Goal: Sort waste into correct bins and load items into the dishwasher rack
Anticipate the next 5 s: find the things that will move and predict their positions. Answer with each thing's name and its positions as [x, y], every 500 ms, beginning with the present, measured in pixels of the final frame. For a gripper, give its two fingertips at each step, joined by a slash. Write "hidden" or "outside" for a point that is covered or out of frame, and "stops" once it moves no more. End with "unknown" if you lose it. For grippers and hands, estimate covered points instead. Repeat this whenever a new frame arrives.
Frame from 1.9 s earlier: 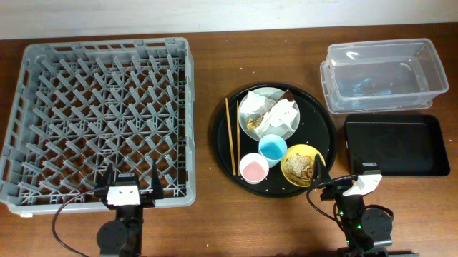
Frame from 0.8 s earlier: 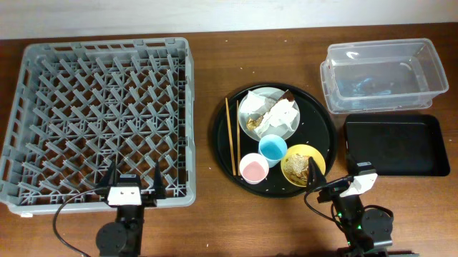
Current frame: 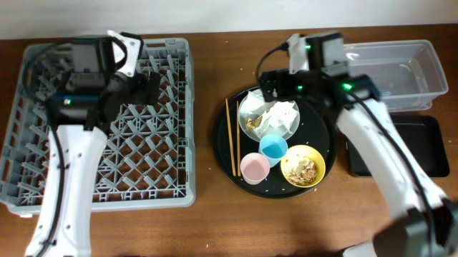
crumpled white napkin: [272, 115] [270, 116] [347, 82] [348, 81] hidden [348, 81] [348, 81] [348, 81] [348, 81] [348, 81] hidden
brown and gold wrapper: [270, 111] [268, 114] [348, 72] [367, 90] hidden [367, 90] [367, 90] [367, 90] [367, 90] [367, 90] hidden
yellow bowl: [303, 165] [303, 165] [303, 165] [303, 165] [303, 165] [305, 164] [322, 155] [379, 133] [387, 127] [391, 130] [362, 139]
food scraps: [301, 168] [301, 168] [301, 168] [301, 168] [301, 168] hidden [321, 161] [382, 149] [391, 153] stops
pale grey plate: [268, 114] [268, 114] [268, 114] [268, 114] [268, 114] [270, 115] [278, 118] stops
robot's left gripper: [113, 71]/[154, 79] [127, 89]/[163, 95] stops
robot's right gripper: [259, 83]/[291, 77] [258, 114]/[281, 114] [374, 52]/[375, 53] [370, 36]/[405, 52] [285, 150]/[308, 149] [287, 183]/[294, 180] [314, 142]/[314, 142] [381, 122]/[381, 122] [389, 125]/[389, 125] [403, 126]/[403, 126] [319, 149]/[319, 149]

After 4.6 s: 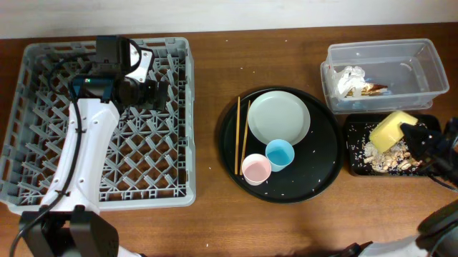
yellow bowl: [392, 131] [354, 141] [316, 151] stops
blue cup: [279, 155] [279, 155] [279, 155] [296, 96] [220, 72] [202, 74] [175, 116] [165, 135] [166, 138] stops
pink cup: [256, 169] [256, 169] [256, 169] [256, 169] [256, 169] [256, 169] [256, 169] [256, 169] [256, 169] [251, 147] [218, 73]
robot's left gripper: [127, 89]/[163, 96] [127, 89]/[163, 96] [129, 89]/[165, 95] [145, 88]/[178, 92] [214, 70]/[212, 86] [217, 75]/[215, 84] [156, 96]/[171, 94] [149, 136]/[174, 139] [158, 94]/[192, 96] [144, 95]/[176, 90] [198, 74]/[201, 78]
robot's right gripper: [401, 125]/[401, 125] [311, 148]/[311, 149] [288, 116]/[312, 117] [307, 97]/[307, 97] [233, 66]/[233, 66] [205, 75]/[212, 65] [279, 69]/[300, 75] [291, 80]/[319, 86] [263, 132]/[280, 132] [271, 163]/[271, 163] [224, 71]/[224, 70]

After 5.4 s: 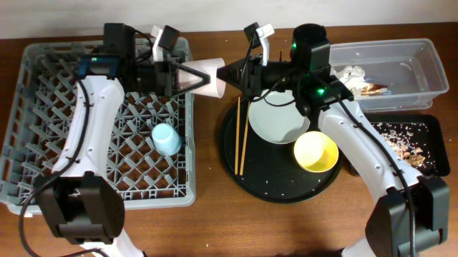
yellow bowl: [316, 151] [316, 151] [316, 151] [316, 151] [316, 151] [316, 151] [316, 151] [316, 151] [316, 151] [292, 117] [202, 54]
pink cup: [203, 78] [192, 74] [160, 104] [165, 98] [168, 105] [171, 111] stops
robot's left gripper: [211, 76]/[208, 78] [200, 74]/[202, 76] [149, 100]/[170, 103] [155, 93]/[176, 97] [158, 66]/[193, 69] [167, 65]/[202, 69] [191, 74]/[221, 78] [285, 142]/[307, 154] [295, 152]/[301, 154] [286, 138]/[286, 138] [177, 53]/[177, 53]
robot's right gripper: [216, 74]/[216, 74] [252, 63]/[265, 65] [270, 78]/[288, 86] [271, 79]/[288, 87] [280, 104]/[301, 109] [309, 143]/[316, 143] [314, 111]/[333, 115] [347, 106]/[375, 121] [346, 110]/[376, 124] stops

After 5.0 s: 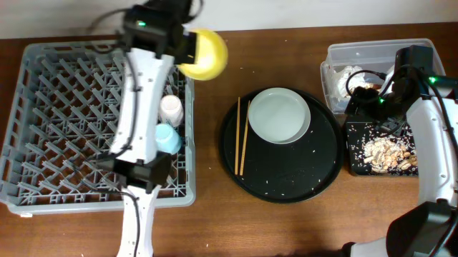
yellow bowl: [202, 54] [127, 43] [140, 54] [146, 55] [151, 56] [160, 64] [169, 75] [172, 79] stops
pale grey plate: [279, 116] [279, 116] [279, 116] [279, 116] [279, 116] [279, 116] [279, 116] [279, 116] [279, 116] [282, 114] [286, 109]
robot's left gripper: [177, 53]/[177, 53] [116, 41]/[116, 41] [131, 50]/[131, 50] [140, 55]/[140, 55] [146, 55]/[146, 55] [161, 62]/[181, 71] [203, 62]/[232, 72] [246, 99]/[260, 102] [250, 107]/[257, 109] [252, 111]/[253, 112] [248, 82]/[248, 82]

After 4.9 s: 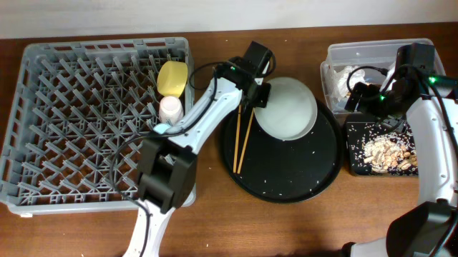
pale grey plate: [286, 109] hidden [122, 54] [134, 73] stops
wooden chopstick: [238, 134] [238, 134] [238, 134] [238, 134] [238, 134] [238, 134] [239, 136] [235, 134] [219, 121] [203, 107] [172, 117]
wooden chopstick: [247, 137] [247, 137] [247, 137] [247, 137] [247, 137] [247, 137] [250, 138] [254, 139] stops
robot's left gripper: [257, 98]/[257, 98] [107, 23]/[107, 23] [107, 28]/[107, 28] [110, 37]/[125, 48] [186, 40]/[214, 54] [231, 116]/[243, 120] [243, 126]/[244, 126] [224, 89]/[242, 93] [235, 124]/[245, 126] [242, 117]/[242, 117] [141, 84]/[141, 84]

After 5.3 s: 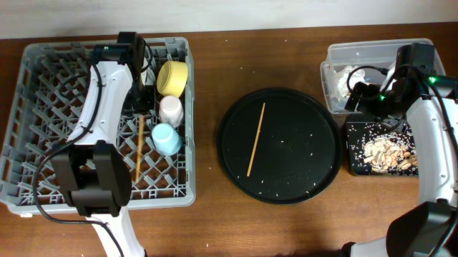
wooden chopstick: [140, 144] [144, 143] [148, 142] stops
wooden chopstick: [256, 139] [256, 140] [256, 140] [232, 119] [155, 112] [144, 136] [147, 140] stops
robot's left gripper: [133, 114]/[144, 114] [220, 95]/[240, 100] [254, 136]/[266, 140] [241, 95]/[241, 95] [150, 120]/[150, 120] [131, 128]/[155, 128] [169, 81]/[204, 84] [179, 81]/[215, 86] [179, 81]/[215, 86] [179, 81]/[215, 86] [168, 73]/[205, 80]
robot's right gripper: [348, 105]/[381, 120] [348, 105]/[381, 120] [348, 105]/[381, 121] [348, 105]/[381, 121] [348, 103]/[381, 119] [348, 103]/[381, 119] [348, 103]/[380, 119] [376, 122]/[423, 135] [329, 135]/[367, 133] [314, 158]/[349, 153] [315, 158]/[350, 153]

